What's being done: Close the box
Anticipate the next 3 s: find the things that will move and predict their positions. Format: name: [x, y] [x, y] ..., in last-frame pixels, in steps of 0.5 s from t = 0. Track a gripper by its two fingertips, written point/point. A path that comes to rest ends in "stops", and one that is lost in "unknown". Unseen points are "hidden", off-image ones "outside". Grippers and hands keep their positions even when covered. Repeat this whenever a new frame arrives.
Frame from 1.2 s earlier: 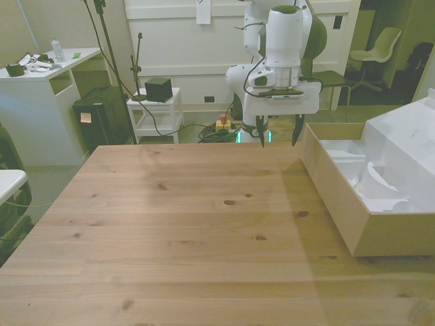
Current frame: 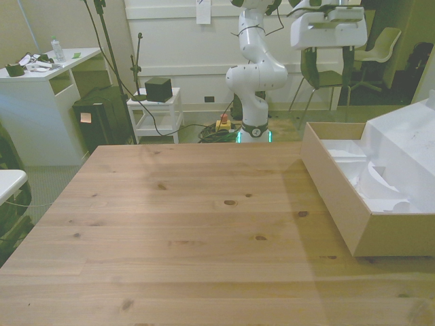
robot gripper: [317, 89]/[345, 88] [370, 71]/[388, 72] [410, 70]/[419, 72] outside outside outside outside

